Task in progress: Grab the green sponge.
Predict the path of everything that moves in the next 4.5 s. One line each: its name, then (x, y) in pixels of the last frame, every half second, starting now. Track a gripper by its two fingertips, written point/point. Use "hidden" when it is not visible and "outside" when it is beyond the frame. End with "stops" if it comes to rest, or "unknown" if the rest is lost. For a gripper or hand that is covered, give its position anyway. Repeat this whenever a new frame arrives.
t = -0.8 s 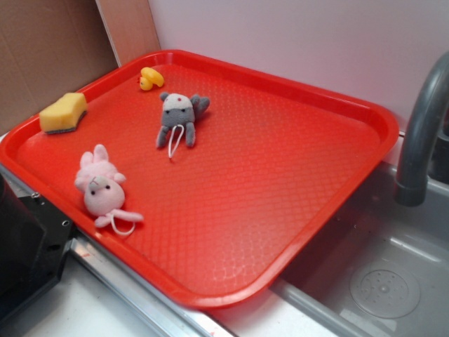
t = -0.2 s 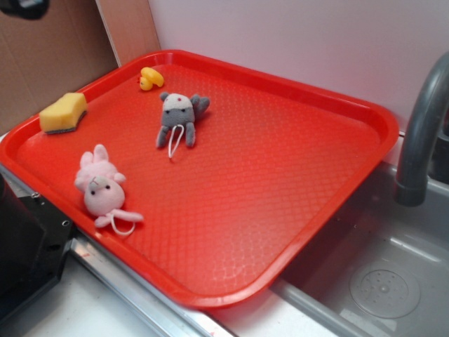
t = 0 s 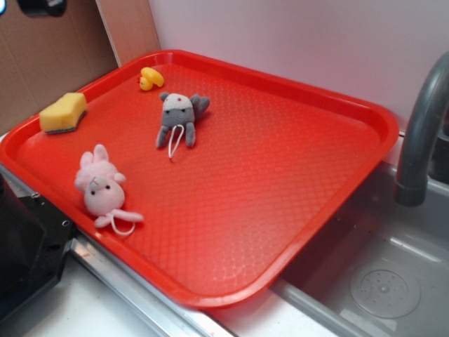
yellow sponge with green pad: (64, 113) (64, 113) (64, 113) (64, 112) (65, 112) (65, 112) (65, 112) (65, 112) (70, 113) (75, 107)
robot's right gripper: (3, 18)/(53, 19) (9, 44)/(62, 32) (18, 53)/(71, 41) (45, 84)/(87, 89) (42, 126)/(78, 140) (43, 128)/(79, 142) (42, 117)/(78, 129) (41, 94)/(79, 104) (71, 108)/(103, 116) (83, 111)/(102, 114)

